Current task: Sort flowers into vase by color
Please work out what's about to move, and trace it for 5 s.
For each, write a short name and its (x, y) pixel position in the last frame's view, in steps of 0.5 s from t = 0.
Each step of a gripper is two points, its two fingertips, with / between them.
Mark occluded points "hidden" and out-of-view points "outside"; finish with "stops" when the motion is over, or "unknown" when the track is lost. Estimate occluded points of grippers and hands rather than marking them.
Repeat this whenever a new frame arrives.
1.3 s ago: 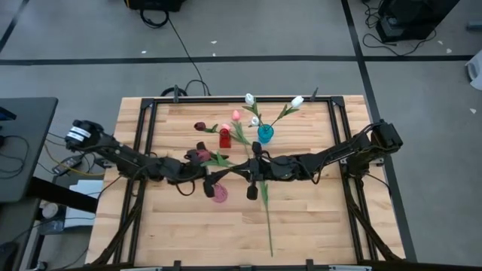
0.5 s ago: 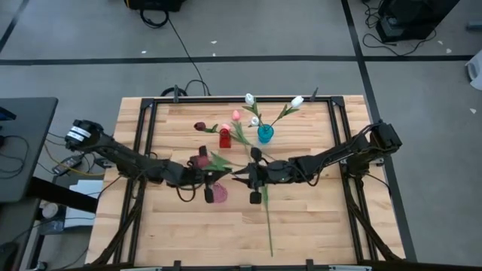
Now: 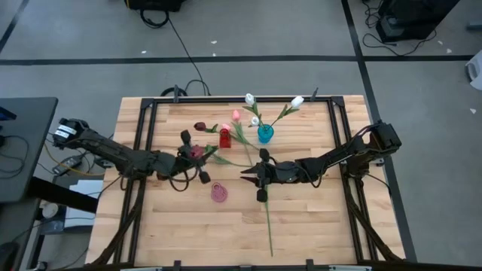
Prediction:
dark red tulip: (208, 153) (211, 147) (214, 140) (216, 135) (218, 131) (225, 131) (235, 131) stops
robot's left gripper: (218, 146)/(218, 146) (222, 136)/(222, 136) (223, 131)/(223, 131) (224, 128)/(224, 128) (223, 125)/(225, 127) (220, 129)/(224, 137) (218, 141)/(221, 149) (211, 144)/(214, 154) (204, 163)/(206, 172) (199, 162)/(202, 171) (198, 164)/(201, 173)
robot's right gripper: (240, 177)/(241, 172) (240, 176)/(241, 172) (242, 178)/(242, 173) (240, 182)/(240, 177) (239, 182)/(239, 178) (239, 182)/(239, 178) (241, 179)/(241, 175) (241, 179)/(242, 174) (255, 187)/(256, 183) (266, 202)/(269, 195) (266, 209)/(271, 201)

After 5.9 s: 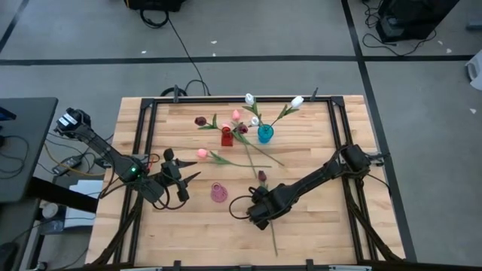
dark red tulip: (269, 212) (268, 193) (243, 175) (229, 169) (226, 168) (225, 167) (223, 166) (216, 160) (206, 147) (208, 136) (212, 131)
robot's left gripper: (197, 163)/(200, 171) (198, 164)/(201, 173) (202, 158)/(206, 167) (211, 162)/(213, 172) (216, 158)/(218, 170) (216, 159)/(218, 171) (219, 161)/(220, 167) (216, 159)/(217, 160) (209, 140)/(210, 142) (212, 130)/(213, 132) (217, 126)/(219, 128)
robot's right gripper: (268, 211)/(272, 207) (272, 198)/(272, 198) (237, 175)/(237, 175) (223, 171)/(223, 171) (220, 170)/(221, 170) (218, 168)/(218, 168) (217, 169)/(218, 169) (224, 175)/(226, 166) (239, 179)/(243, 170) (240, 182)/(243, 174) (239, 185)/(242, 176)

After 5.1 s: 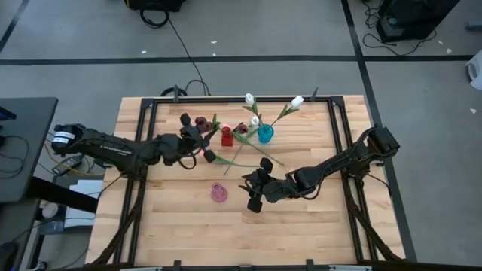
robot's left gripper: (217, 125)/(219, 127) (216, 125)/(221, 132) (213, 129)/(218, 139) (212, 120)/(218, 130) (227, 103)/(232, 114) (227, 98)/(231, 110) (205, 101)/(208, 115) (189, 129)/(192, 139) (198, 144)/(200, 152) (201, 153)/(203, 161) (200, 158)/(202, 166)
robot's right gripper: (239, 185)/(242, 176) (239, 184)/(242, 175) (239, 178)/(242, 170) (237, 179)/(240, 170) (235, 181)/(238, 172) (235, 181)/(237, 172) (235, 181)/(238, 172) (246, 178)/(248, 169) (251, 177)/(254, 169) (256, 174)/(259, 167) (257, 169)/(260, 162)

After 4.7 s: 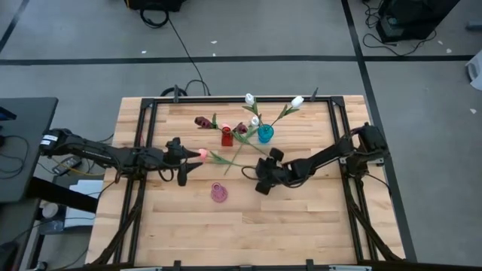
pink tulip: (231, 161) (234, 167) (236, 174) (253, 178) (240, 172) (275, 186) (286, 189) stops
robot's left gripper: (200, 155)/(202, 163) (200, 160)/(201, 168) (201, 163)/(202, 171) (202, 164)/(202, 172) (202, 164)/(201, 172) (204, 164)/(202, 173) (204, 167)/(201, 175) (204, 167)/(202, 176) (204, 170)/(201, 179) stops
robot's right gripper: (256, 171)/(259, 164) (260, 171)/(262, 165) (262, 181)/(262, 181) (282, 191)/(282, 191) (272, 187)/(272, 187) (258, 179)/(258, 179) (272, 196)/(273, 192) (287, 195)/(288, 189) (293, 194)/(293, 192) (290, 192)/(291, 187) (292, 197)/(292, 193)

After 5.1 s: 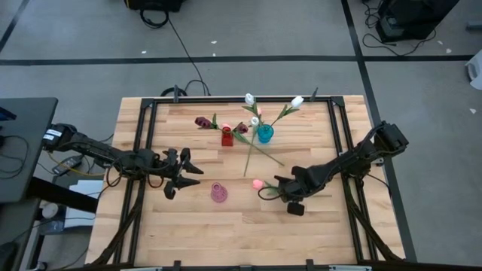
pink tulip: (289, 190) (262, 176) (239, 166) (225, 168) (211, 173) (214, 184) (219, 196) (218, 200) (215, 200) (211, 201) (210, 201)
pink tulip: (251, 145) (251, 145) (251, 145) (251, 145) (251, 145) (251, 145) (251, 145) (251, 145) (251, 145) (251, 145) (249, 157)
robot's left gripper: (203, 173)/(200, 182) (204, 168)/(202, 177) (212, 168)/(211, 177) (212, 175)/(210, 184) (211, 176)/(209, 185) (211, 176)/(209, 185) (211, 177)/(209, 186) (209, 177)/(207, 186) (206, 172)/(204, 182) stops
robot's right gripper: (292, 197)/(292, 196) (269, 182)/(269, 182) (238, 172)/(238, 172) (219, 183)/(219, 183) (209, 180)/(208, 180) (212, 187)/(211, 184) (223, 188)/(222, 184) (238, 183)/(239, 178) (267, 171)/(268, 168) (280, 164)/(282, 161) (283, 167)/(283, 167)

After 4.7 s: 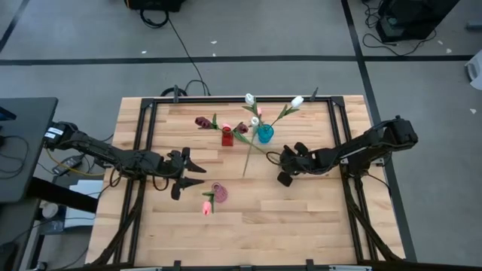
pink tulip: (251, 145) (248, 164) (246, 183) (253, 184) (254, 184) (254, 184) (249, 181) (238, 174) (227, 166) (217, 166) (209, 169)
robot's right gripper: (280, 165)/(282, 162) (284, 174)/(284, 174) (288, 196)/(288, 196) (285, 181)/(285, 181) (272, 187)/(273, 183) (253, 189)/(254, 183) (256, 187)/(256, 186) (248, 170)/(248, 170) (232, 169)/(232, 169) (208, 171)/(208, 170) (205, 170)/(205, 170)

